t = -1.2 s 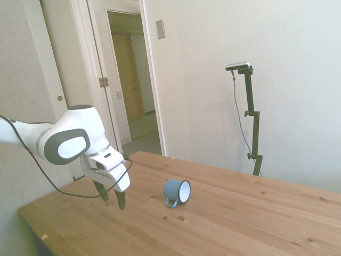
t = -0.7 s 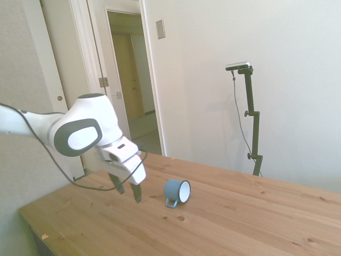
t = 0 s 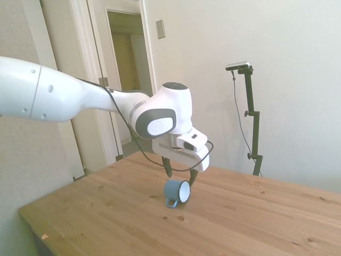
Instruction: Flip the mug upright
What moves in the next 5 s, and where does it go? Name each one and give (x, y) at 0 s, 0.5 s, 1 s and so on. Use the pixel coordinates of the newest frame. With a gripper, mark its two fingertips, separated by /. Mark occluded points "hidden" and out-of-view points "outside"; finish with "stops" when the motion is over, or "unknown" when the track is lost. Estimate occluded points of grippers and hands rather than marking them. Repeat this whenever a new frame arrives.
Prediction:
blue enamel mug: (177, 192) (177, 192) (177, 192) (177, 192) (177, 192) (177, 192) (177, 192) (176, 192) (173, 191) (173, 188) (175, 180)
gripper: (190, 185)/(172, 176) (193, 185)/(174, 176) (192, 190)/(175, 178) (185, 190)/(169, 177) (178, 189)/(163, 174) (180, 187)/(166, 171) (178, 189)/(165, 174) (175, 186)/(164, 173) (171, 186)/(164, 177) (168, 182)/(168, 181) (168, 173)/(168, 173)

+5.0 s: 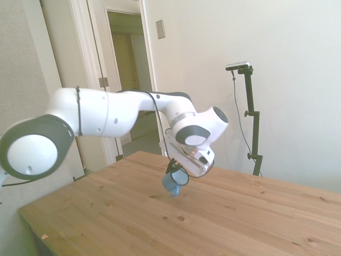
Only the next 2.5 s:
blue enamel mug: (175, 180) (165, 184) (156, 200) (154, 211) stops
gripper: (168, 173)/(168, 173) (158, 173)/(158, 173) (144, 202)/(144, 202) (145, 205)/(145, 205) (147, 206)/(145, 206) (139, 189)/(128, 186)

